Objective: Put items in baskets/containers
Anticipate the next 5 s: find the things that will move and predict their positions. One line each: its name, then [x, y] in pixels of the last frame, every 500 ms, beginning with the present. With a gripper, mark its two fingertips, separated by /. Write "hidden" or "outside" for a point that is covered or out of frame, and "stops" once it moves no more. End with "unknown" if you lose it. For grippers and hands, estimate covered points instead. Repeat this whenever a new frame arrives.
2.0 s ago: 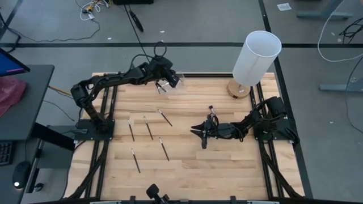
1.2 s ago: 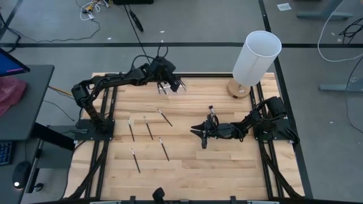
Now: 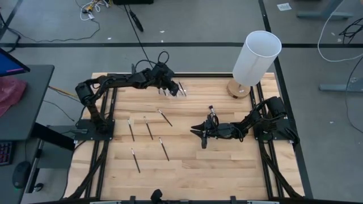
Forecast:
robot's left gripper: [177, 85]/[178, 86] [177, 80]/[180, 83] [180, 77]/[182, 81] [177, 85]/[178, 90] [171, 112]/[173, 117] [150, 125]/[152, 128] [141, 121]/[147, 124] [144, 118]/[151, 121] [145, 121]/[148, 122] [148, 125]/[148, 125] [155, 126]/[155, 126]
robot's right gripper: [190, 131]/[191, 128] [190, 131]/[191, 128] [190, 130]/[191, 128] [189, 132]/[189, 129] [187, 135]/[188, 130] [181, 137]/[183, 129] stops

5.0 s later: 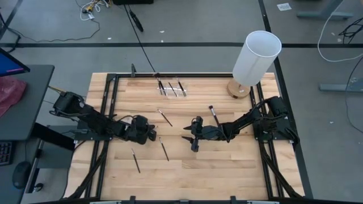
robot's left gripper: [155, 126]/[155, 126] [156, 122]/[157, 124] [150, 117]/[153, 123] [148, 118]/[149, 122] [149, 123]/[149, 125] [150, 127]/[150, 127] [152, 127]/[152, 127] [154, 125]/[154, 125] [155, 123]/[156, 128] [155, 127]/[155, 127] [156, 128]/[156, 129]

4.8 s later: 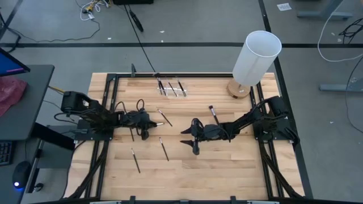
thin black makeup brush: [150, 126] [152, 127] [162, 127] [168, 130] [178, 129] [188, 91] [190, 82] [187, 82] [184, 83] [181, 84] [181, 84]
robot's left gripper: [155, 128]/[155, 128] [158, 127]/[158, 127] [167, 127]/[167, 128] [172, 131]/[172, 132] [172, 130]/[172, 132] [173, 124]/[172, 130] [172, 121]/[173, 127] [172, 121]/[173, 127] [172, 121]/[173, 127] [171, 120]/[171, 126] [155, 112]/[153, 119]
robot's right gripper: [180, 141]/[181, 133] [181, 144]/[182, 136] [177, 138]/[178, 130] [174, 135]/[174, 128] [176, 131]/[176, 130] [192, 88]/[192, 88] [191, 82]/[191, 82] [190, 86]/[190, 85] [183, 83]/[183, 79] [180, 83]/[182, 75] [197, 115]/[198, 110]

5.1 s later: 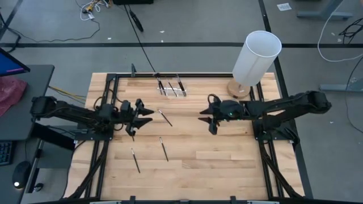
thick black makeup brush: [214, 116] [214, 116] [214, 116] [214, 116] [214, 116] [214, 116] [215, 115] [215, 116] [209, 119] [201, 122] [201, 125]
robot's left gripper: [154, 112]/[152, 118] [154, 112]/[152, 118] [154, 112]/[152, 118] [154, 112]/[152, 118] [154, 112]/[152, 118] [154, 112]/[152, 118] [154, 111]/[152, 118] [154, 109]/[153, 115] [159, 123]/[158, 128] [168, 128]/[167, 135] [188, 124]/[187, 135]
robot's right gripper: [199, 118]/[200, 113] [201, 127]/[202, 123] [203, 134]/[203, 129] [201, 134]/[202, 129] [214, 132]/[216, 129] [214, 121]/[218, 116] [214, 119]/[219, 114] [214, 117]/[215, 116] [208, 123]/[208, 123] [200, 122]/[200, 121] [201, 127]/[201, 126]

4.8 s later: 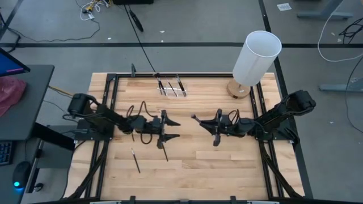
thick black makeup brush: [200, 122] [201, 129] [201, 133] [201, 131] [200, 130] [200, 130] [199, 130] [198, 130] [193, 121] [179, 91] [174, 81]
robot's left gripper: [181, 125]/[180, 135] [196, 123]/[194, 133] [201, 126]/[199, 136] [200, 126]/[198, 136] [201, 124]/[200, 131] [201, 127]/[201, 128] [201, 129]/[201, 131] [200, 129]/[199, 130] [196, 122]/[196, 124] [181, 85]/[182, 86] [175, 77]/[176, 77]
robot's right gripper: [200, 123]/[200, 122] [203, 132]/[203, 130] [203, 134]/[203, 133] [203, 133]/[203, 132] [203, 131]/[203, 130] [202, 130]/[203, 129] [201, 133]/[201, 130] [200, 137]/[201, 128] stops

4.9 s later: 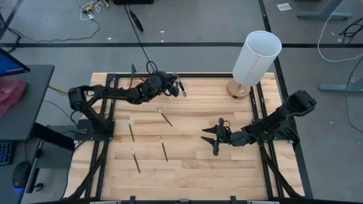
thick black makeup brush: [175, 80] [169, 81] [164, 82] stops
robot's left gripper: [176, 76]/[177, 77] [175, 79]/[176, 80] [163, 75]/[164, 76] [159, 79]/[161, 80] [158, 80]/[161, 81] [156, 75]/[161, 78] [164, 93]/[168, 98] [157, 104]/[161, 109] [155, 112]/[158, 116] stops
robot's right gripper: [201, 137]/[202, 131] [201, 137]/[202, 131] [200, 136]/[202, 129] [200, 135]/[202, 129] [200, 135]/[202, 129] [200, 135]/[202, 129] [198, 135]/[200, 129] [178, 135]/[181, 127] [164, 130]/[168, 124] [164, 119]/[168, 112] [164, 118]/[166, 115]

